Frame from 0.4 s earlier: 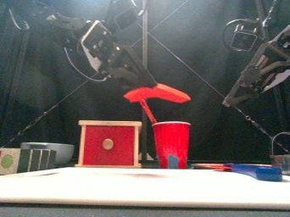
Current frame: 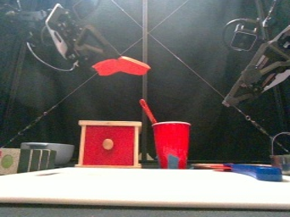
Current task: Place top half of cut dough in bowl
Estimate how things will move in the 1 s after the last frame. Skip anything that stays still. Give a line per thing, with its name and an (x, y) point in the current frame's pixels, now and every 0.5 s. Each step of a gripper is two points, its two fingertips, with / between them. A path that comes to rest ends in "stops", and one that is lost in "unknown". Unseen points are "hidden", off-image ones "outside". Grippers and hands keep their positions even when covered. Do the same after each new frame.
red dough piece: (121, 66) (89, 68) (71, 106)
left gripper: (121, 59)/(110, 67) (88, 62)/(82, 68) (72, 99)/(66, 103)

